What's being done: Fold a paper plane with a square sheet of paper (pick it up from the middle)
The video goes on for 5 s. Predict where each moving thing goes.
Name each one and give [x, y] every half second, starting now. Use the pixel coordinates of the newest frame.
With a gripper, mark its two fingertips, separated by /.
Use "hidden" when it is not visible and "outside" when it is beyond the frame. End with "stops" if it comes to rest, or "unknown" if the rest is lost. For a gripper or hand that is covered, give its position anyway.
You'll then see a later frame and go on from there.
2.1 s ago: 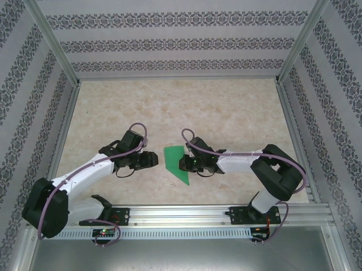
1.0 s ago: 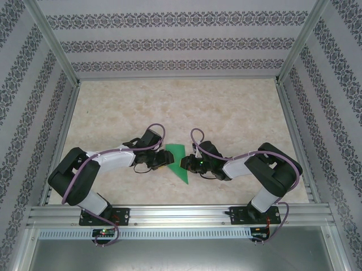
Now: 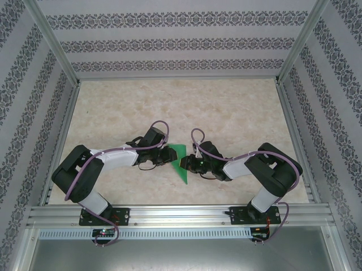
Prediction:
green paper sheet: [179, 160] [179, 158] [179, 156] [179, 154] [178, 155] [176, 156] [174, 156] stops
robot's left gripper: [173, 160]/[176, 159] [172, 159]/[172, 158] [173, 155]/[173, 155] [173, 154]/[173, 154] [173, 154]/[173, 154] [169, 156]/[175, 153] [159, 148]/[170, 143] [162, 151]/[171, 147] [168, 154]/[176, 150] [172, 155]/[180, 152] [172, 157]/[180, 153]
robot's right gripper: [179, 165]/[181, 166] [186, 160]/[192, 161] [178, 173]/[184, 169] [174, 173]/[180, 168] [178, 170]/[180, 168] [179, 170]/[179, 170] [177, 169]/[177, 169] [173, 167]/[173, 167] stops

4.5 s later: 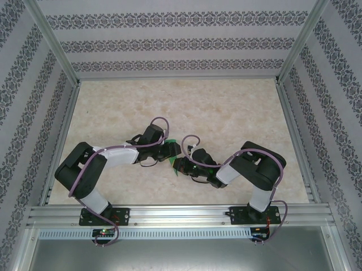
robot's right gripper: [172, 165]/[173, 165] [172, 165]/[175, 166] [177, 167]/[177, 167] [177, 167]/[177, 167] [175, 166]/[177, 167] [177, 168]/[179, 170] [179, 170]/[180, 171] [180, 160]/[181, 161] [174, 160]/[174, 160] [176, 162]/[176, 162] [174, 164]/[174, 164]

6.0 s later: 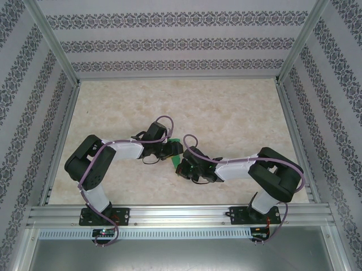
robot's left gripper: [174, 155]/[182, 152] [174, 156]/[182, 153] [174, 156]/[182, 152] [174, 155]/[183, 152] [176, 142]/[183, 140] [176, 154]/[178, 153] [175, 154]/[175, 153] [173, 153]/[174, 153] [173, 156]/[173, 155] [172, 156]/[173, 156] [169, 150]/[169, 150]
robot's right gripper: [177, 173]/[177, 173] [180, 176]/[180, 176] [174, 163]/[174, 163] [175, 166]/[175, 166] [175, 168]/[175, 168] stops

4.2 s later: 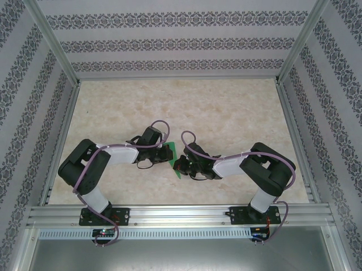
robot's left gripper: [172, 158]/[172, 157] [170, 153]/[170, 153] [169, 150]/[169, 150] [163, 142]/[164, 142] [162, 132]/[164, 132] [175, 154]/[176, 154] [176, 158]/[177, 158] [177, 158]/[177, 158] [177, 158]/[177, 158] [176, 158]/[177, 158] [175, 155]/[176, 154]
robot's right gripper: [174, 169]/[174, 169] [175, 169]/[175, 169] [175, 169]/[175, 169] [175, 169]/[175, 169] [175, 169]/[175, 169] [175, 170]/[175, 170] [179, 172]/[179, 173] [179, 180]/[179, 180] [174, 173]/[175, 173] [177, 181]/[178, 181] [189, 169]/[193, 171]

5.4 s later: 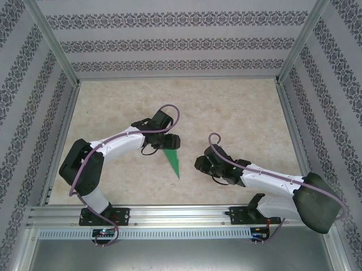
green paper sheet: [173, 156] [173, 156] [172, 156] [171, 157] [170, 158] [170, 158] [170, 158] [169, 158] [176, 152] [181, 151] [182, 151]
robot's left gripper: [165, 146]/[177, 145] [158, 152]/[175, 153] [160, 156]/[165, 156] [158, 157]/[160, 157] [158, 158]/[160, 158] [158, 158]/[160, 158] [158, 158]/[160, 158] [158, 157]/[160, 157] [157, 151]/[164, 151] [148, 148]/[154, 147] [146, 146]/[152, 145]
robot's right gripper: [197, 164]/[202, 166] [197, 161]/[203, 163] [186, 161]/[192, 163] [173, 161]/[181, 162] [169, 161]/[177, 163] [170, 161]/[179, 162] [168, 164]/[172, 164] [167, 163]/[171, 163] [178, 156]/[178, 156] [183, 153]/[186, 153] [183, 156]/[187, 156]

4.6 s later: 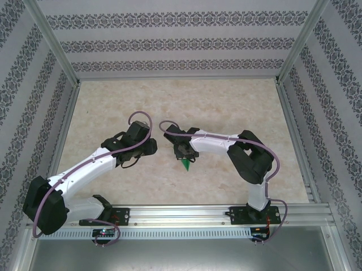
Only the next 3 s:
robot's left gripper: [147, 147]/[153, 146] [146, 146]/[152, 145] [138, 143]/[147, 141] [93, 136]/[113, 127] [94, 133]/[114, 129] [104, 128]/[124, 126] [109, 124]/[128, 124]
robot's right gripper: [184, 155]/[187, 155] [183, 156]/[187, 156] [179, 139]/[194, 139] [245, 122]/[267, 130] [237, 123]/[257, 126] [241, 120]/[260, 122] [241, 118]/[260, 121]

